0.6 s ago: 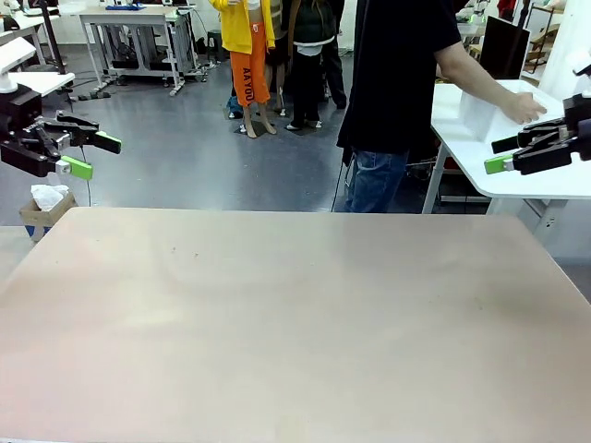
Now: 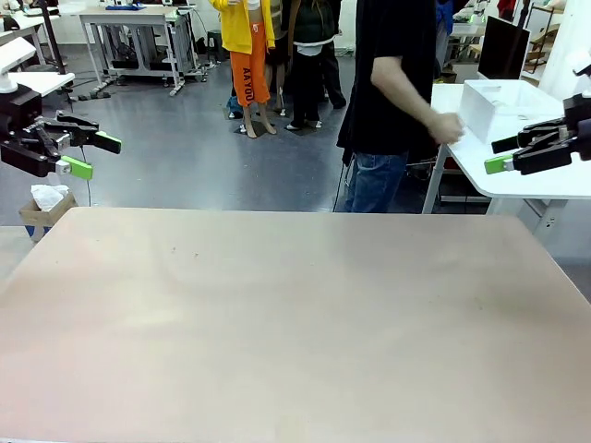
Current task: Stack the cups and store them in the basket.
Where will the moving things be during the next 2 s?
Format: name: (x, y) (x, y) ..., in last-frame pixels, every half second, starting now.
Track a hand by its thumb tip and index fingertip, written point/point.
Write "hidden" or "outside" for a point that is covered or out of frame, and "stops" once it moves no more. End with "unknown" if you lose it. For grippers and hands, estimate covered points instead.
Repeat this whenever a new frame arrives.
human hand: (461, 126)/(460, 136) (427, 146)/(424, 155) (392, 166)/(388, 174) (392, 167)/(386, 174) (396, 169)/(391, 176)

